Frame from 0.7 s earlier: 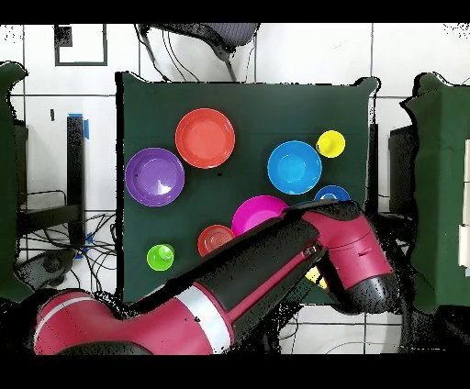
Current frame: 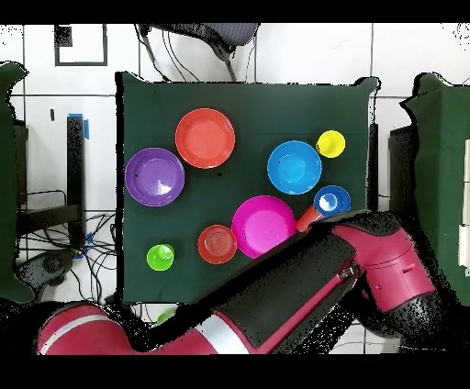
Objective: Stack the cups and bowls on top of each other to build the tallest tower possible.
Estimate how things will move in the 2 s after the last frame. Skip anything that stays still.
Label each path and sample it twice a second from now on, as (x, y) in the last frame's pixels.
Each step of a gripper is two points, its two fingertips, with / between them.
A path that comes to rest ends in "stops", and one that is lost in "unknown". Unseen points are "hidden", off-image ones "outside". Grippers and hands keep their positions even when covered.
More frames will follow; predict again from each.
gripper: (342, 258)/(350, 243) (336, 255)/(344, 240) (317, 259)/(325, 244) (295, 256)/(302, 241) (284, 250)/(292, 236)

